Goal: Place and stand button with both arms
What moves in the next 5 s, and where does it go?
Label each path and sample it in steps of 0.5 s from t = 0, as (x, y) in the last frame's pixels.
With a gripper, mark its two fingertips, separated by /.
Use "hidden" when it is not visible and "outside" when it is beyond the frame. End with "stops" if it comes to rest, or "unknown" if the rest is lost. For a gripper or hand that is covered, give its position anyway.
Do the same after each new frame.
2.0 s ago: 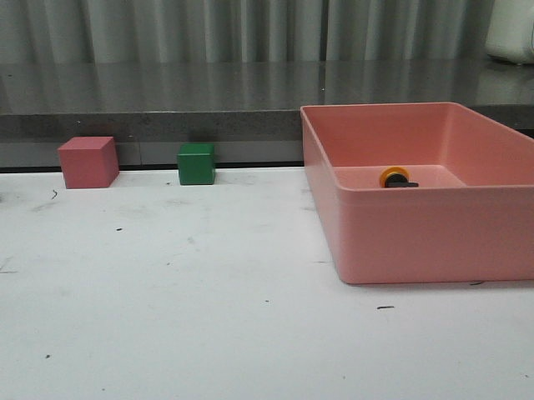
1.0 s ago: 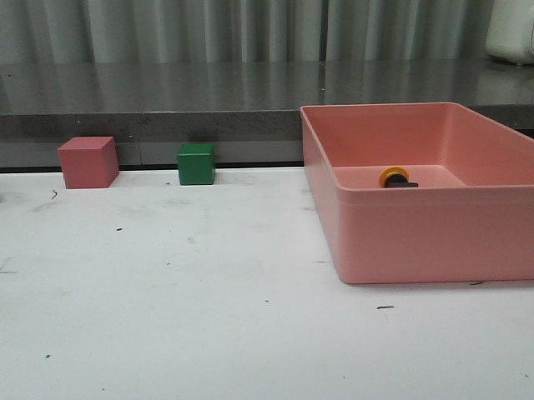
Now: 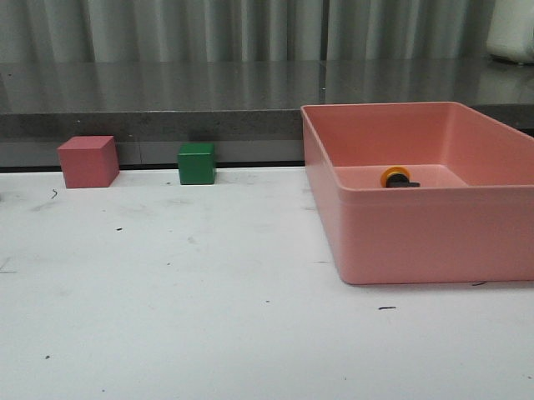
yellow-capped push button: (400, 192) (400, 192) (400, 192) (400, 192) (400, 192) (400, 192) (400, 192) (399, 192) (402, 132) (340, 124) (233, 158)
robot's right gripper: outside outside outside outside (529, 8)/outside (397, 110)/(458, 115) (375, 175)/(428, 180) (383, 191)/(417, 194) (387, 163)/(417, 166) outside (120, 36)/(163, 50)

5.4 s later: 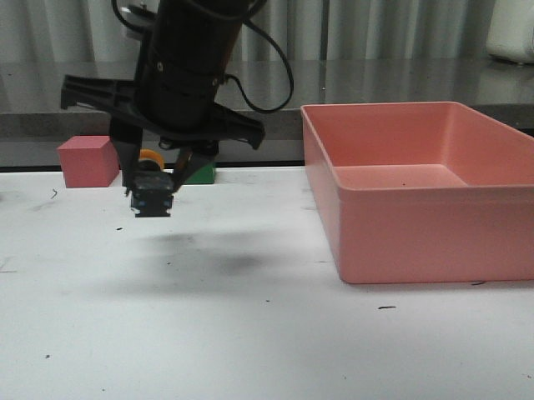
yellow-capped push button: (151, 185) (169, 222) (180, 245) stops
robot's left gripper: outside outside outside outside outside outside outside outside outside (64, 106)/(136, 97) (147, 213)/(213, 204)
robot's right gripper: (129, 182)/(168, 189) (164, 244)/(201, 249) (153, 237)/(201, 244) (163, 89)/(170, 90) (272, 22)/(272, 22) (524, 48)/(524, 48) outside outside outside stops

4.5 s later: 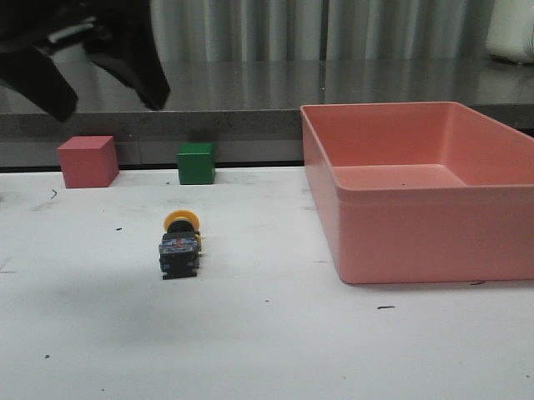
yellow-capped push button: (180, 245) (180, 245) (180, 245) (177, 234) (174, 223) (169, 189) (136, 101) (88, 125) (112, 184) (128, 222) (126, 226)
robot's left gripper: (77, 116)/(148, 107) (151, 219)/(217, 211) (158, 255)/(221, 246) (161, 255)/(217, 248) (179, 240)/(207, 236) (180, 187)/(208, 187) (139, 86)/(169, 82) (86, 113)/(116, 109) (120, 173)/(144, 174) (134, 213)/(157, 215) (133, 219)/(156, 221)

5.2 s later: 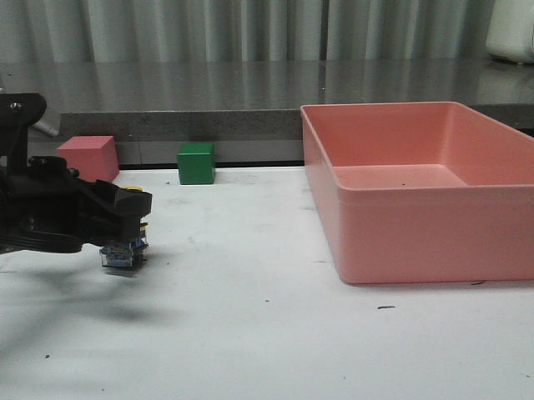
robot's left gripper: (132, 218)/(158, 221) (128, 219)/(165, 223) (126, 204)/(164, 208) (58, 69)/(103, 61) outside outside outside outside outside outside outside

